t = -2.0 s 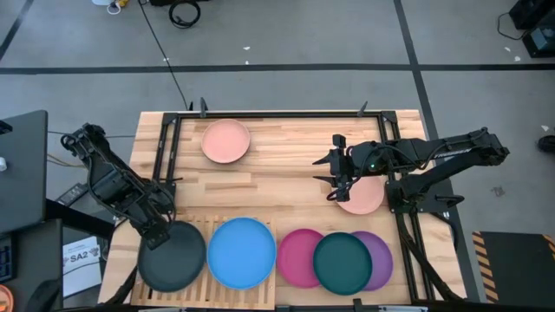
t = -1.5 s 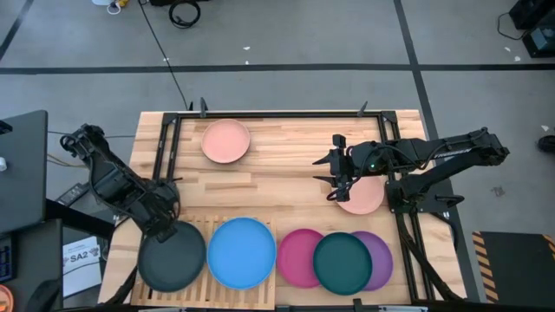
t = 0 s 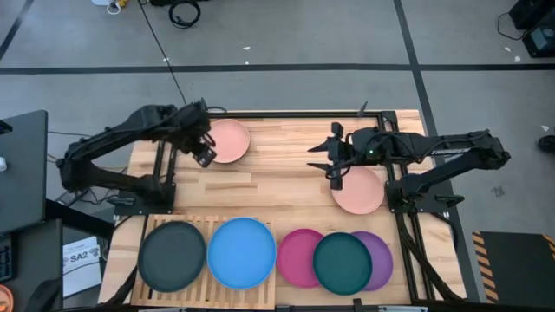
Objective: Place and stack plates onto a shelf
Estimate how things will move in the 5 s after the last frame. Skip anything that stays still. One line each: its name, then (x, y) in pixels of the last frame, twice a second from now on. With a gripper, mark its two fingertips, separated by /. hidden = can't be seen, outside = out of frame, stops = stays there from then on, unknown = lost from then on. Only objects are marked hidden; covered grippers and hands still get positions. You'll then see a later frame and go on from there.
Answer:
light pink plate: (225, 140) (225, 140) (225, 140) (225, 140) (225, 140) (226, 140) (227, 140) (228, 140) (232, 142) (241, 148) (252, 157)
dark gray plate: hidden hidden hidden hidden hidden hidden hidden hidden (235, 146) (241, 150) (252, 158)
robot's left gripper: (203, 149)/(208, 154) (200, 140)/(206, 144) (202, 151)/(209, 154) (204, 160)/(211, 161) (205, 159)/(213, 160) (200, 153)/(207, 152) (204, 153)/(211, 151) (204, 153)/(211, 152) (211, 156)/(215, 155) (219, 153)/(220, 153) (229, 159)/(230, 158)
robot's right gripper: (307, 164)/(308, 152) (301, 170)/(301, 159) (295, 174)/(295, 163) (295, 167)/(296, 156) (295, 158)/(297, 148) (295, 150)/(297, 139) (295, 149)/(297, 139) (295, 149)/(297, 139) (295, 149)/(297, 139) (296, 144)/(298, 133) (283, 140)/(286, 132)

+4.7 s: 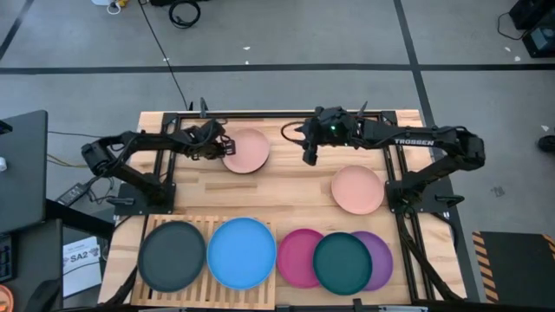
light pink plate: (245, 151) (256, 160) (258, 165) (261, 169) (263, 171) (264, 171) (266, 171) stops
dark gray plate: (245, 153) (256, 161) (258, 166) (261, 170) (263, 172) (264, 172) (266, 172) stops
robot's left gripper: (223, 155)/(224, 155) (233, 160)/(234, 159) (239, 163)/(240, 163) (241, 167)/(242, 167) (241, 167)/(242, 167) (241, 166)/(242, 167) (242, 166)/(243, 166) (242, 165)/(245, 165) (242, 164)/(247, 165) (242, 161)/(247, 162) (241, 154)/(246, 155)
robot's right gripper: (292, 141)/(295, 131) (280, 142)/(284, 135) (279, 152)/(283, 147) (282, 158)/(286, 153) (281, 159)/(284, 156) (283, 157)/(283, 157) (284, 156)/(284, 156) (284, 153)/(284, 153) stops

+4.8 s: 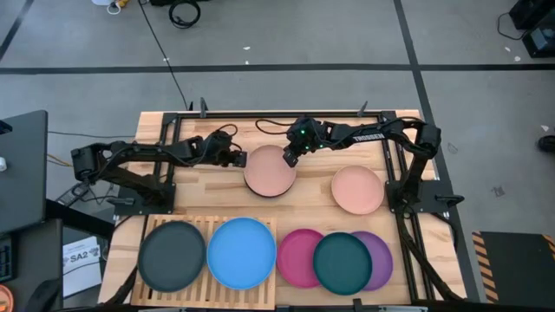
light pink plate: (270, 171) (269, 170) (268, 169) (268, 168) (267, 168) (266, 169) (265, 170) (266, 169) (270, 164) (278, 155) (274, 175)
robot's left gripper: (240, 158)/(245, 159) (243, 153)/(247, 153) (242, 157)/(247, 159) (239, 163)/(244, 165) (241, 164)/(241, 164) (241, 163)/(241, 163) (241, 163)/(241, 163) (242, 163)/(242, 163) (247, 158)/(247, 158) (255, 150)/(255, 150) (254, 159)/(254, 159)
robot's right gripper: (285, 150)/(285, 150) (283, 149)/(283, 149) (282, 148)/(282, 148) (282, 148)/(282, 148) (281, 148)/(281, 148) (280, 151)/(281, 149) (278, 152)/(282, 146) (276, 140)/(279, 133) (293, 129)/(297, 122) (308, 121)/(314, 114) (314, 122)/(319, 116)

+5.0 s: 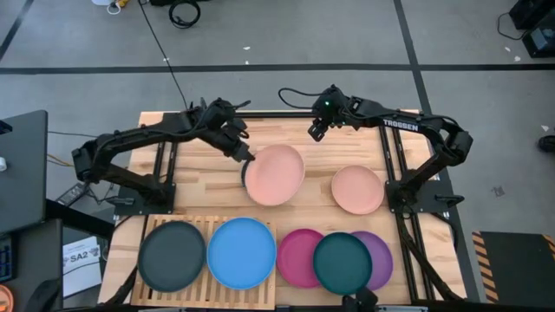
light pink plate: (274, 175) (256, 216) (250, 230) (245, 244) (242, 252) stops
robot's left gripper: (254, 159)/(254, 159) (239, 191)/(239, 191) (232, 216)/(232, 216) (227, 220)/(227, 221) (227, 220)/(227, 221) (226, 218)/(229, 223) (232, 201)/(235, 210) (235, 161)/(240, 168) (228, 148)/(234, 154) (226, 154)/(231, 159) (227, 153)/(232, 159)
robot's right gripper: (314, 122)/(319, 116) (312, 121)/(318, 115) (310, 120)/(317, 114) (310, 120)/(316, 114) (310, 120)/(316, 114) (310, 120)/(316, 114) (305, 126)/(311, 121) (297, 140)/(302, 134) (292, 145)/(297, 139) (292, 149)/(297, 144) (287, 159)/(292, 154)

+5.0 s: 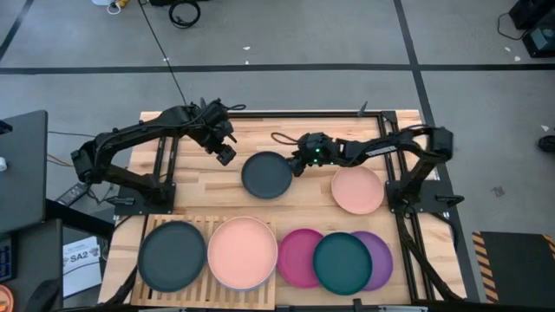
dark gray plate: (267, 175) (268, 175) (270, 176) (271, 176) (272, 173) (279, 163) (286, 150) (286, 140) (278, 137) (275, 135) (272, 134)
robot's left gripper: (227, 153)/(232, 159) (227, 153)/(232, 159) (227, 153)/(232, 159) (227, 153)/(232, 159) (227, 153)/(232, 159) (226, 152)/(232, 158) (230, 147)/(235, 152) (240, 132)/(246, 137) (242, 126)/(248, 130) stops
robot's right gripper: (287, 159)/(292, 154) (282, 163)/(287, 159) (283, 165)/(287, 161) (285, 161)/(285, 161) (285, 157)/(285, 157) (291, 144)/(291, 144) (300, 130)/(301, 130) (303, 121)/(303, 121) (295, 118)/(296, 118) (292, 117)/(293, 117) (290, 116)/(291, 115)

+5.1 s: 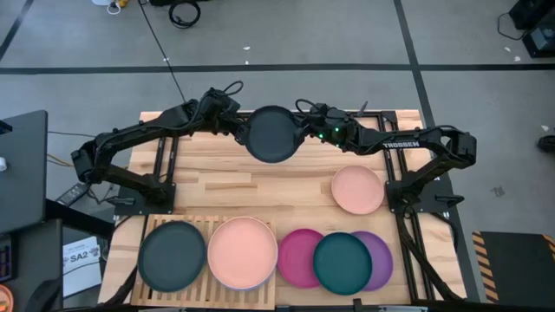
dark gray plate: (272, 134) (270, 134) (269, 137) (268, 138) (262, 145) (235, 167) (208, 202) (182, 244) (171, 256) stops
robot's left gripper: (245, 124)/(249, 127) (246, 125)/(247, 125) (247, 125)/(247, 126) (246, 126)/(247, 126) (242, 131)/(243, 132) (222, 140)/(222, 140) (201, 180)/(201, 181) (180, 210)/(180, 211) (165, 223)/(165, 224) stops
robot's right gripper: (290, 116)/(291, 115) (288, 119)/(289, 117) (283, 128)/(287, 121) (285, 130)/(290, 120) (304, 130)/(309, 119) (310, 137)/(315, 126) (306, 141)/(312, 131) (302, 157)/(305, 146) (301, 168)/(303, 156) stops

